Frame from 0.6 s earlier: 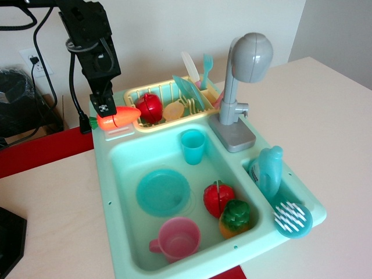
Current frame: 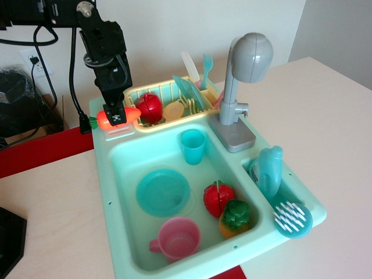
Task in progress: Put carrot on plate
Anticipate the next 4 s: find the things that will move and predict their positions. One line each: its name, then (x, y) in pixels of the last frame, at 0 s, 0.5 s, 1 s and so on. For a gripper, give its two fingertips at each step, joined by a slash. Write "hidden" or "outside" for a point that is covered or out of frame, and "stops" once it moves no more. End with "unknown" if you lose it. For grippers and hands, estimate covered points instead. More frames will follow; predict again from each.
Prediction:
orange toy carrot: (116, 118) (120, 122) (124, 126) (129, 133) (139, 151) (149, 168) (160, 186) (161, 183) (161, 181)
black robot gripper: (119, 124)/(113, 109) (125, 131)/(120, 116) (131, 137)/(126, 122) (138, 146)/(133, 130) (148, 164)/(144, 148) (159, 183)/(154, 166) (169, 202)/(164, 184) (137, 164)/(130, 145) (117, 141)/(109, 122)

